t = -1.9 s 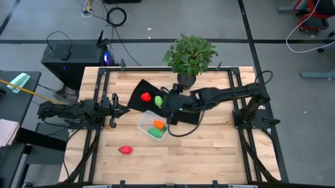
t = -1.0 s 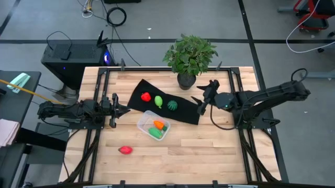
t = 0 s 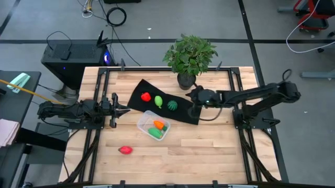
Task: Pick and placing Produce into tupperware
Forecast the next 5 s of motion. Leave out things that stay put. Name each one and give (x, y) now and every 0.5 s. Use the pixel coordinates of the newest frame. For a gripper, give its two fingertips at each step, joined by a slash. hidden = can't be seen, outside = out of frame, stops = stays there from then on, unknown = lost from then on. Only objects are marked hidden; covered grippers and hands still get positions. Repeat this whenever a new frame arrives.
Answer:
robot's right gripper: (181, 105)/(186, 95) (172, 112)/(175, 100) (173, 112)/(175, 100) (171, 114)/(172, 101) (173, 112)/(174, 100) (172, 113)/(172, 101) (172, 113)/(172, 103) (171, 112)/(172, 103) (172, 112)/(173, 103) (170, 110)/(170, 101) (166, 110)/(166, 101)

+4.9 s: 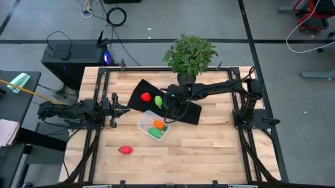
striped toy watermelon: (167, 104) (162, 111) (159, 117) (157, 121) (157, 125) (157, 128) (157, 128) (160, 128) stops
robot's right gripper: (167, 109)/(167, 100) (162, 116)/(161, 106) (159, 123)/(158, 113) (157, 127)/(156, 117) (157, 130)/(157, 119) (156, 134)/(155, 124) (157, 134)/(156, 124) (157, 135)/(156, 123) (156, 132)/(154, 120) (159, 119)/(157, 107) (168, 108)/(167, 96)

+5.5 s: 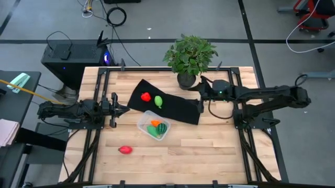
robot's left gripper: (130, 108)/(130, 109) (130, 108)/(130, 109) (130, 108)/(130, 109) (130, 108)/(130, 109) (128, 105)/(128, 106) (128, 103)/(128, 105) (120, 90)/(121, 98) (123, 99)/(123, 107) (132, 111)/(131, 116) (137, 117)/(136, 123) (124, 140)/(125, 149)
robot's right gripper: (186, 100)/(187, 90) (182, 100)/(184, 91) (181, 98)/(184, 89) (181, 94)/(184, 85) (181, 95)/(183, 85) (180, 96)/(183, 87) stops

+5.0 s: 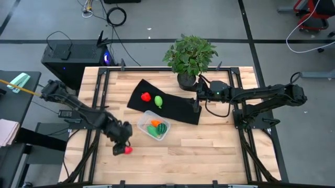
robot's left gripper: (124, 140)/(125, 149) (119, 147)/(121, 155) (127, 145)/(128, 152) (123, 146)/(124, 154) (124, 145)/(126, 154) (124, 146)/(126, 155) (126, 147)/(126, 157) (124, 149)/(125, 158) (127, 148)/(128, 157) stops

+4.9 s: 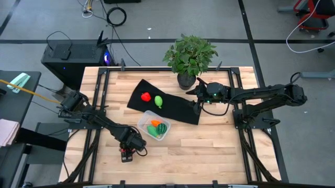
pink-red oval toy produce: (126, 150) (126, 150) (127, 147) (131, 138) (143, 127) (153, 119) (154, 121) (150, 122) stops
robot's left gripper: (128, 148)/(128, 156) (128, 148)/(128, 156) (128, 145)/(128, 153) (132, 137)/(132, 145) (143, 121)/(143, 129) (150, 115)/(148, 122) (152, 118)/(151, 125) (154, 119)/(152, 127) (154, 117)/(152, 125) (153, 98)/(152, 106) (147, 82)/(149, 88)

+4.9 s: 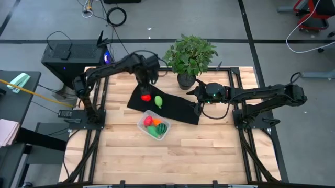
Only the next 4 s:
robot's left gripper: (148, 85)/(149, 91) (149, 84)/(151, 91) (149, 85)/(149, 94) (147, 88)/(148, 96) (145, 88)/(149, 96) (144, 89)/(148, 96) (147, 91)/(147, 99) (150, 91)/(145, 98) (150, 91)/(144, 99)
robot's right gripper: (184, 103)/(186, 94) (185, 103)/(186, 94) (185, 104)/(187, 94) (186, 104)/(187, 94) (186, 102)/(188, 92) (186, 101)/(188, 91) (187, 99)/(189, 89) stops

